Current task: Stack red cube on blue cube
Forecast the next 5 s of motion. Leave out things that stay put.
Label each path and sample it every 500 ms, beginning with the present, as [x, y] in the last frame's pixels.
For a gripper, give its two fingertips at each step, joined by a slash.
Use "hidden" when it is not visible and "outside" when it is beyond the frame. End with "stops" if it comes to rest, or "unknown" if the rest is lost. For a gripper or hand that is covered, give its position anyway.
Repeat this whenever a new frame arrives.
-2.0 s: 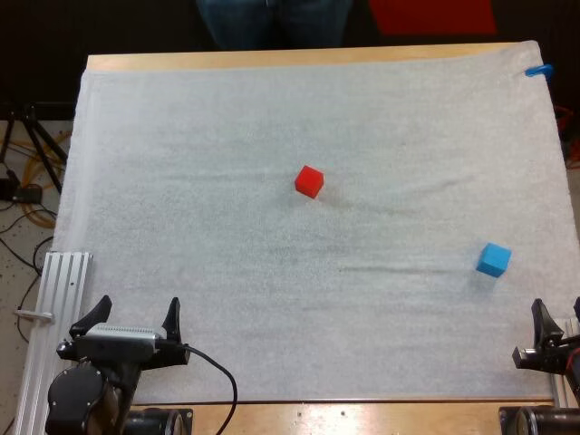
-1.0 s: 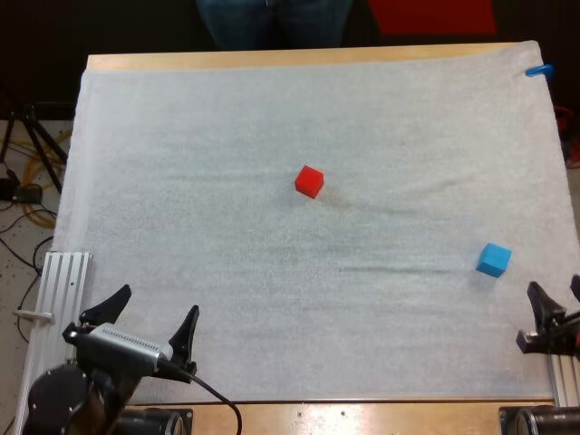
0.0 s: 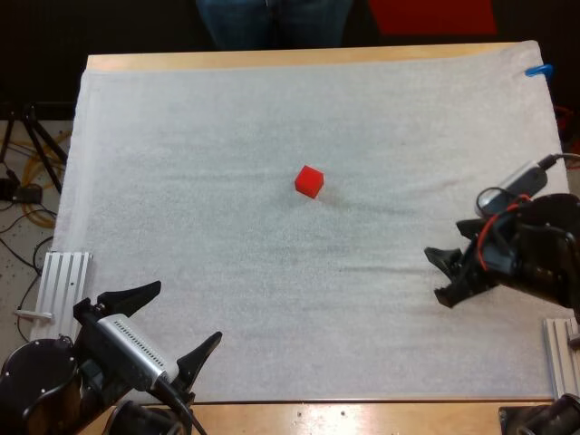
red cube: [309, 181] [309, 181] [309, 181] [309, 181] [309, 181] [309, 181] [308, 181] [305, 155] [337, 134] [429, 141] [491, 211]
robot's left gripper: [184, 338]/[181, 287] [188, 341]/[185, 291] [189, 341]/[185, 291] [189, 341]/[185, 291] [191, 338]/[189, 286] [194, 334]/[194, 281] stops
robot's right gripper: [461, 250]/[439, 225] [403, 196]/[377, 174] [331, 160]/[302, 145] [323, 165]/[294, 154] [325, 168]/[299, 155] [324, 180]/[298, 168] [322, 182]/[302, 172] [321, 160]/[301, 147] [357, 141]/[337, 123] [448, 155]/[430, 132] [506, 232]/[490, 208]

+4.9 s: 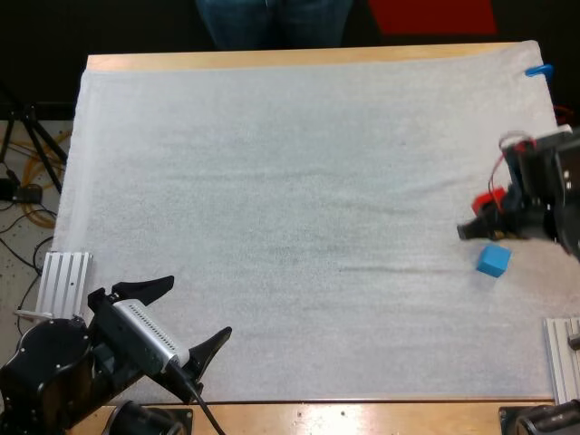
red cube: [490, 205] [495, 236] [498, 247] [505, 249] [504, 246] [503, 251] [498, 257] stops
robot's left gripper: [194, 333]/[194, 280] [194, 333]/[194, 280] [194, 333]/[194, 280] [194, 333]/[194, 280] [194, 333]/[194, 280] [194, 333]/[194, 280] [194, 333]/[194, 280] [194, 333]/[194, 280] [177, 280]/[174, 229] [125, 249]/[105, 198] [102, 306]/[72, 276]
robot's right gripper: [506, 220]/[490, 195] [504, 250]/[492, 225] [508, 261]/[501, 236] [513, 265]/[510, 239] [509, 261]/[506, 235] [509, 265]/[505, 239] [509, 267]/[504, 234] [517, 253]/[514, 217] [542, 215]/[537, 178] outside outside

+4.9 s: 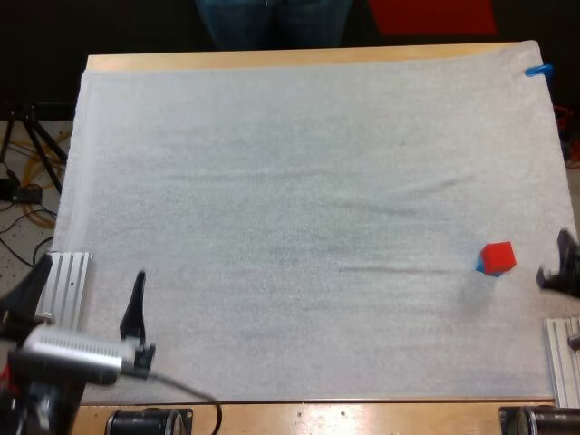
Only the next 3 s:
robot's left gripper: [104, 289]/[76, 255] [111, 378]/[83, 358] [130, 404]/[109, 371] [143, 347]/[122, 314] [160, 331]/[143, 293] [165, 332]/[150, 293] [165, 332]/[149, 292]
robot's right gripper: outside outside outside outside [559, 319]/[560, 293] stops

